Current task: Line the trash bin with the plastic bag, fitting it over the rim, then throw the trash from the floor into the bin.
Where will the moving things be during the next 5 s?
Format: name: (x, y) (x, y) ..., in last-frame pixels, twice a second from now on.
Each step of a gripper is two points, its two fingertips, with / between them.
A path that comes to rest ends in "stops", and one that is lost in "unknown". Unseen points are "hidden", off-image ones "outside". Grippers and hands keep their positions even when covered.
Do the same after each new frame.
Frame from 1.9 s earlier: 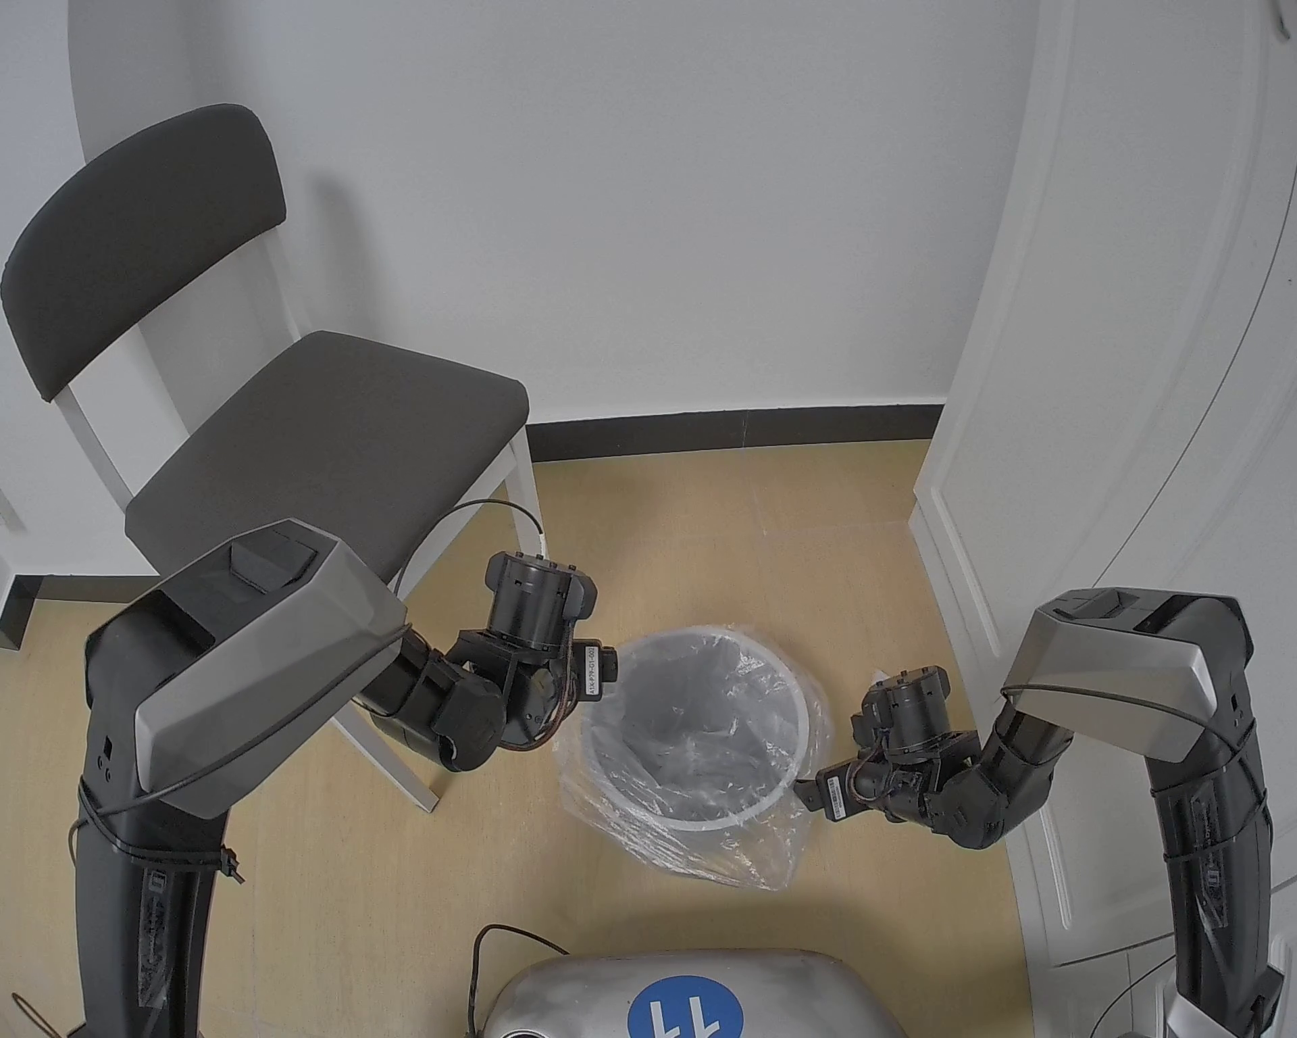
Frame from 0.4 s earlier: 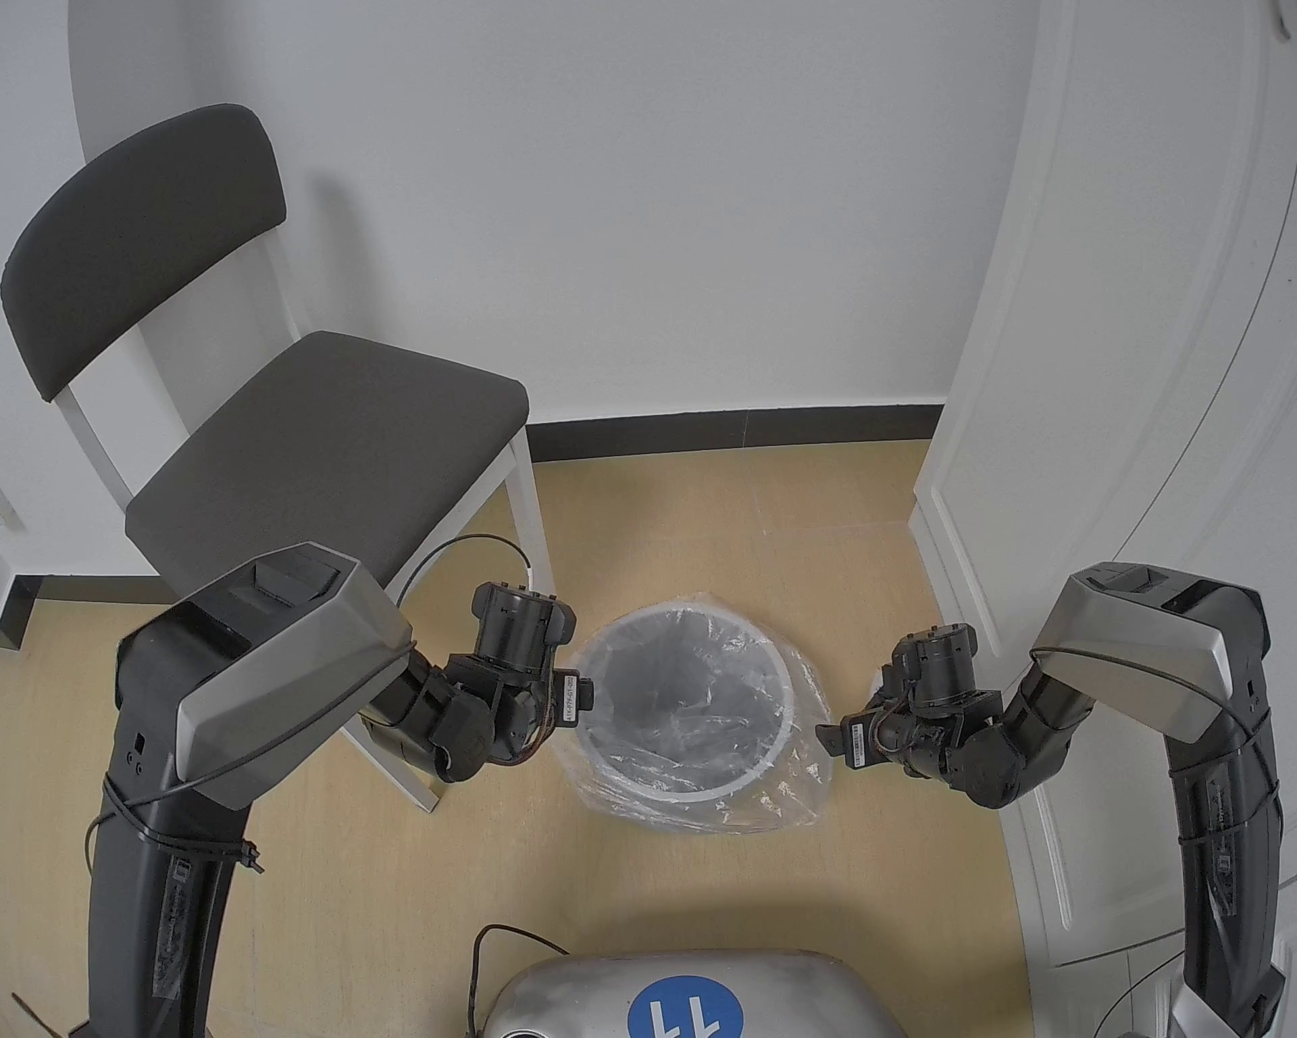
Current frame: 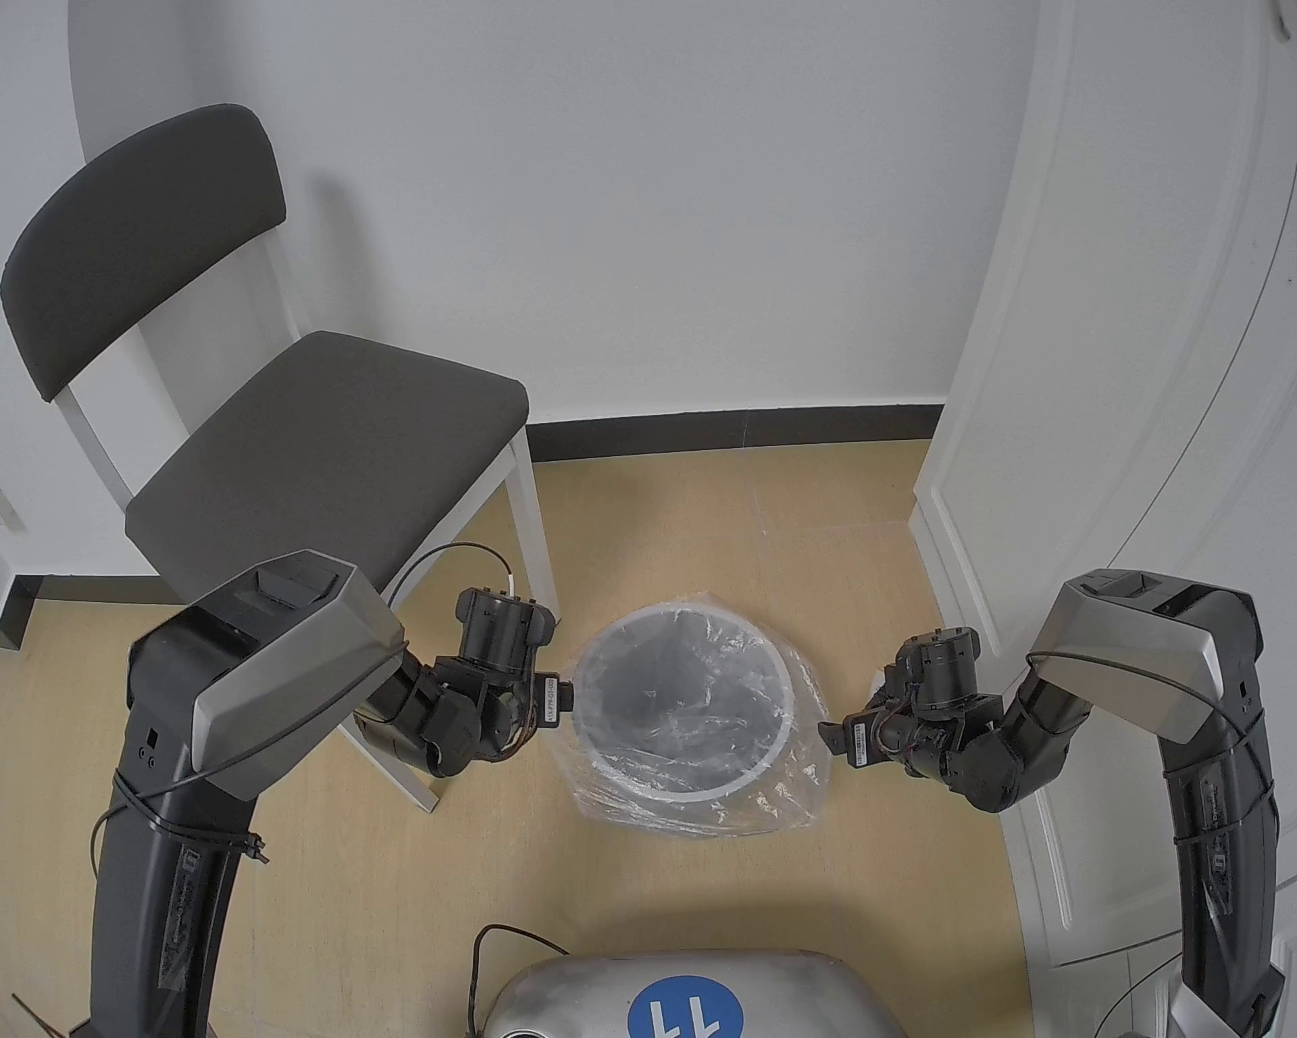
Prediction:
robot's right gripper: (826, 726)/(903, 707) (826, 733)/(903, 714) (798, 788)/(874, 759) (811, 742)/(885, 720) (814, 696)/(886, 690) (803, 710)/(876, 715) (818, 709)/(890, 709) (820, 646)/(889, 656) (791, 678)/(859, 687) (783, 677)/(853, 691) (791, 668)/(860, 691)

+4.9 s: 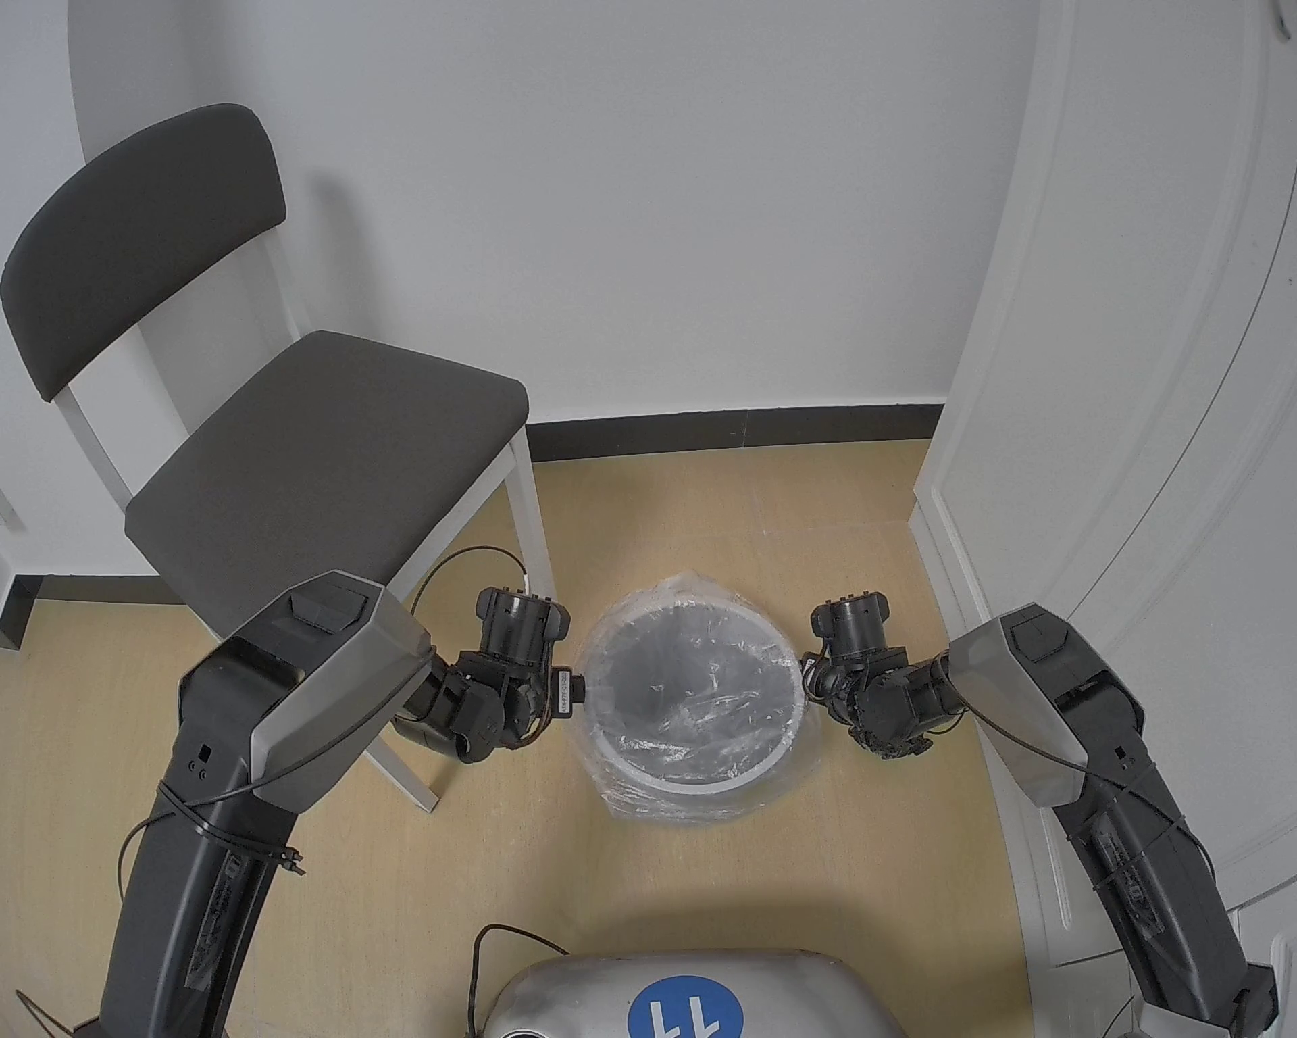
crumpled black and white trash: (892, 718) (892, 718) (892, 718) (892, 718) (892, 718) (892, 718) (892, 718) (892, 718) (898, 714) (916, 658) (840, 646)
robot's left gripper: (487, 682)/(571, 684) (503, 683)/(583, 689) (496, 689)/(575, 694) (478, 691)/(559, 697) (451, 673)/(542, 680) (465, 659)/(566, 665) (468, 646)/(577, 655) (466, 636)/(580, 646) (459, 616)/(577, 625) (415, 546)/(543, 551) (353, 473)/(495, 483)
robot's right gripper: (791, 669)/(859, 691) (796, 667)/(864, 691) (801, 697)/(870, 715) (812, 672)/(882, 694) (856, 647)/(929, 662) (870, 645)/(941, 657) (869, 698)/(935, 707) (877, 718)/(916, 723) (896, 715)/(900, 716) (914, 670)/(917, 671) (880, 595)/(885, 596)

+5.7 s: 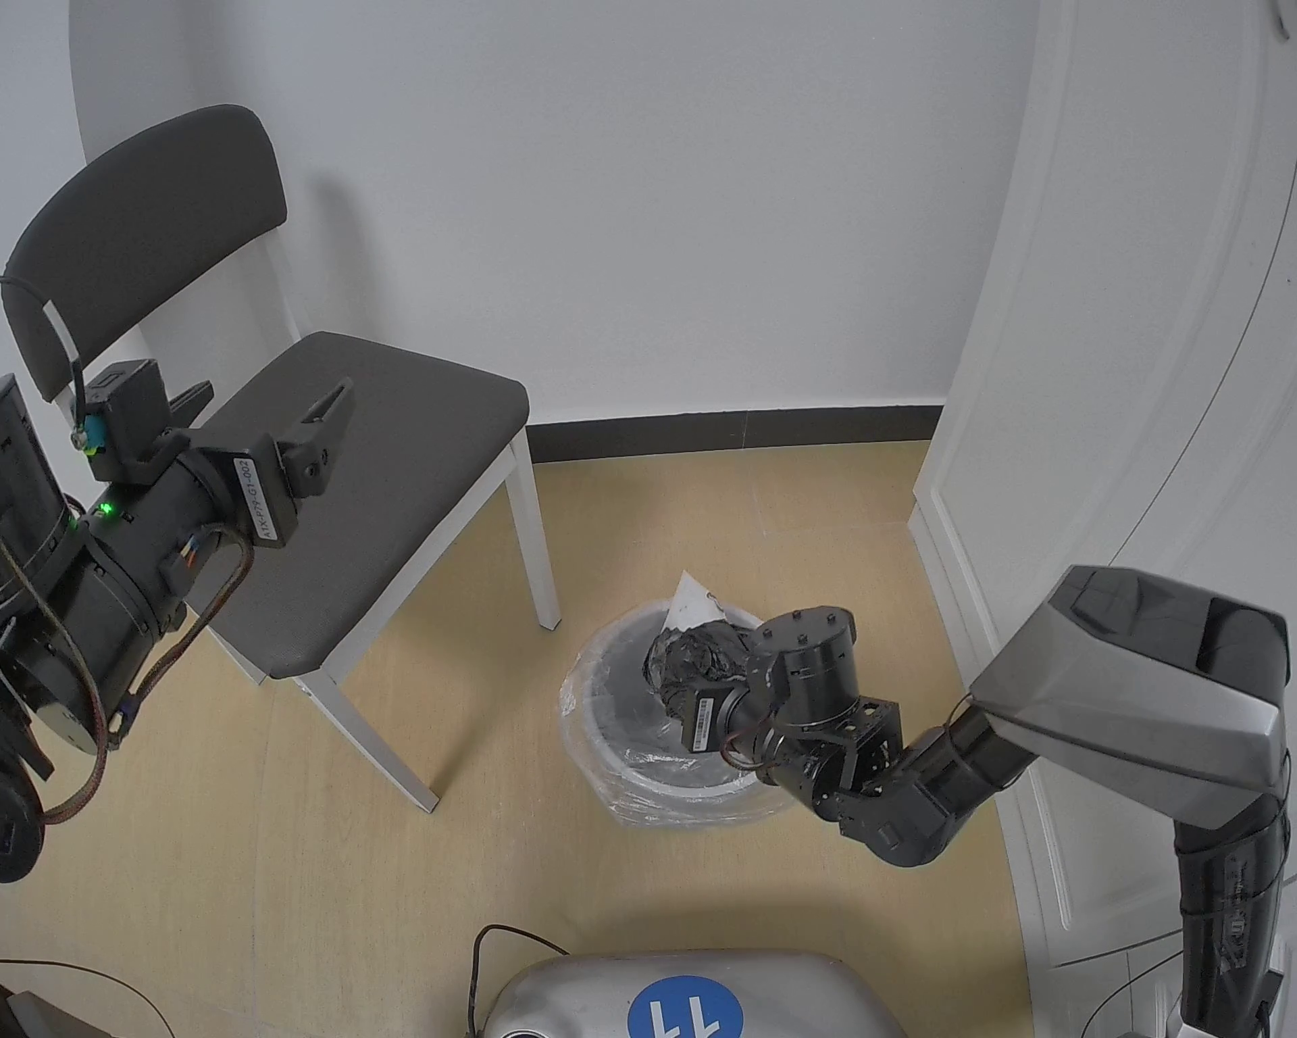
crumpled black and white trash: (699, 649) (693, 730) (701, 720) (719, 616) (715, 653) (726, 630) (703, 665) (720, 685) (715, 700) (710, 722) (712, 730)
robot's left gripper: (211, 396)/(345, 395) (198, 391)/(333, 387) (202, 394)/(337, 394) (203, 396)/(338, 398) (204, 397)/(339, 399) (205, 401)/(341, 406) (205, 401)/(341, 406) (205, 401)/(341, 406) (214, 407)/(350, 415) (219, 411)/(355, 421) (225, 415)/(361, 425)
robot's right gripper: (705, 681)/(711, 681) (697, 759)/(703, 757) (702, 753)/(708, 752) (720, 654)/(725, 654) (718, 683)/(724, 683) (738, 649)/(744, 649) (706, 695)/(712, 694) (730, 715)/(735, 715) (717, 710)/(722, 711) (708, 729)/(713, 730) (706, 718)/(711, 720)

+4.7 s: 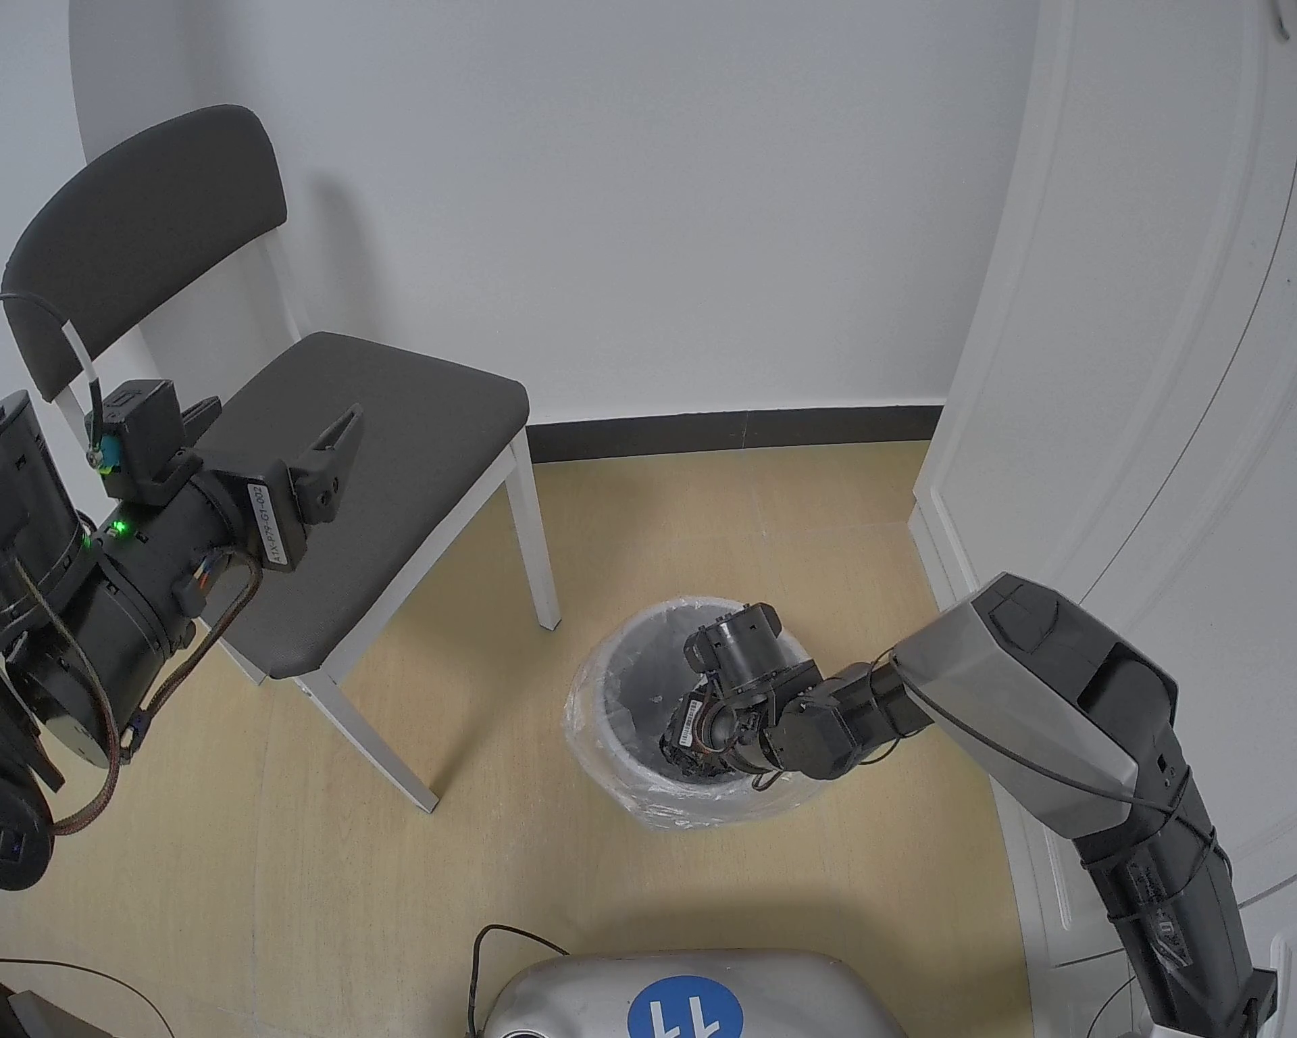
robot's left gripper: (220, 412)/(356, 421) (229, 418)/(365, 430) (232, 420)/(368, 433) (231, 419)/(367, 432) (231, 419)/(367, 432) (231, 419)/(367, 432) (231, 419)/(367, 432) (258, 437)/(395, 455) (280, 455)/(418, 478) (293, 467)/(429, 493) (281, 428)/(419, 448)
robot's right gripper: (709, 731)/(714, 732) (708, 725)/(713, 726) (710, 730)/(714, 731) (712, 710)/(717, 712) (707, 696)/(720, 701) (668, 678)/(752, 716) (663, 652)/(753, 690) (738, 616)/(832, 640) (770, 593)/(864, 602) (816, 602)/(897, 569) (872, 590)/(954, 548)

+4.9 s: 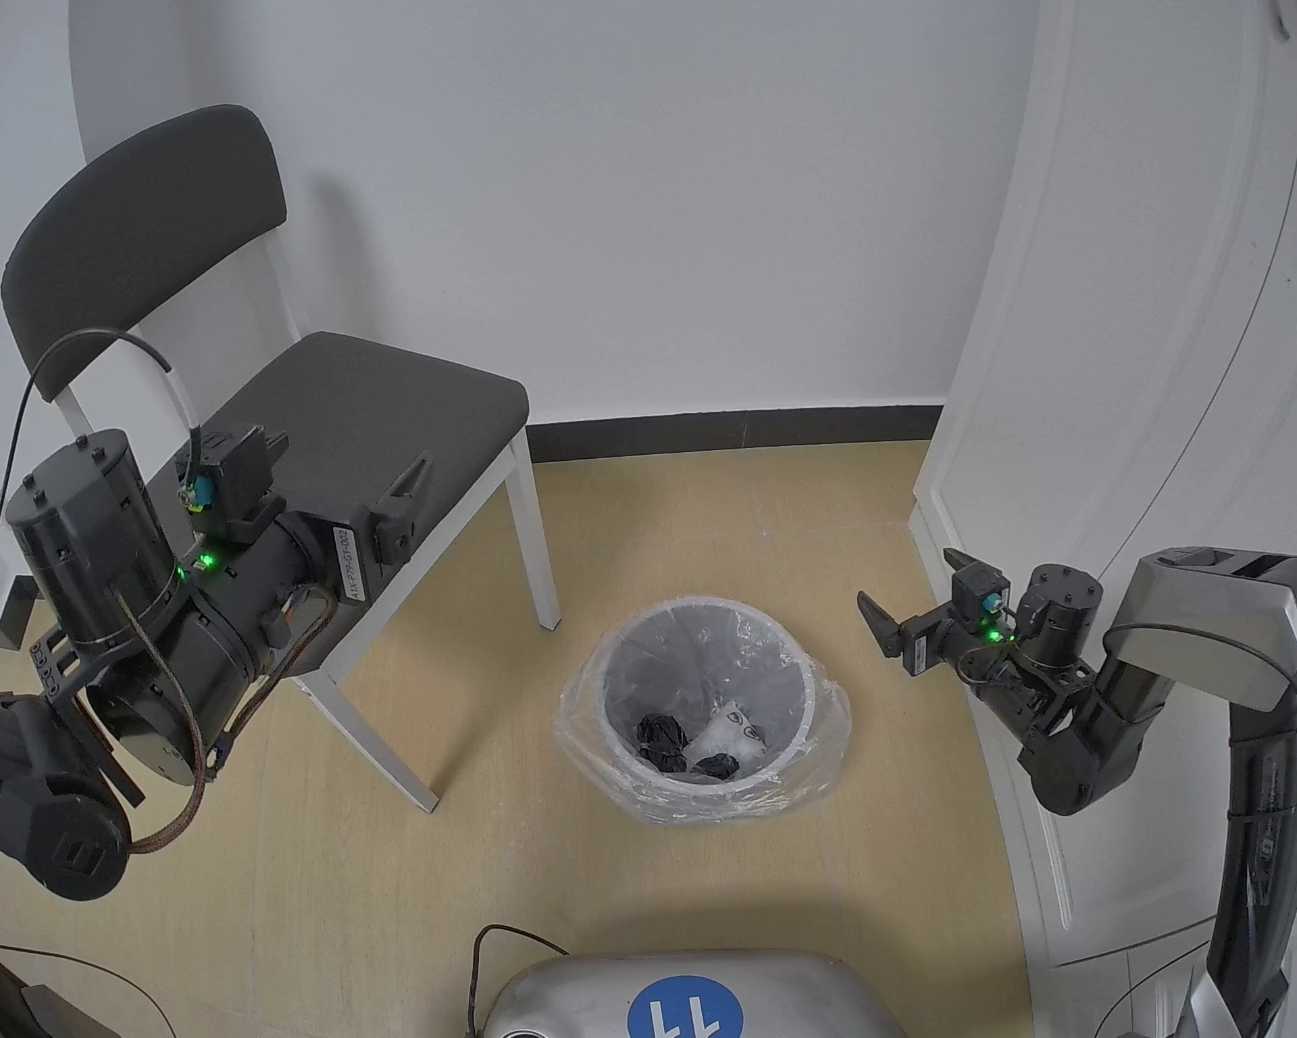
robot's left gripper: (286, 445)/(424, 466) (209, 376)/(337, 384) (59, 393)/(169, 368) outside/(23, 483) outside outside outside outside (50, 866)/(140, 909) (56, 869)/(148, 916) (56, 869)/(148, 916)
robot's right gripper: (862, 598)/(943, 556) (940, 477)/(1031, 446) (1102, 446)/(1181, 465) (1277, 521)/outside outside outside outside outside outside (1244, 847)/outside (1225, 865)/(1289, 827)

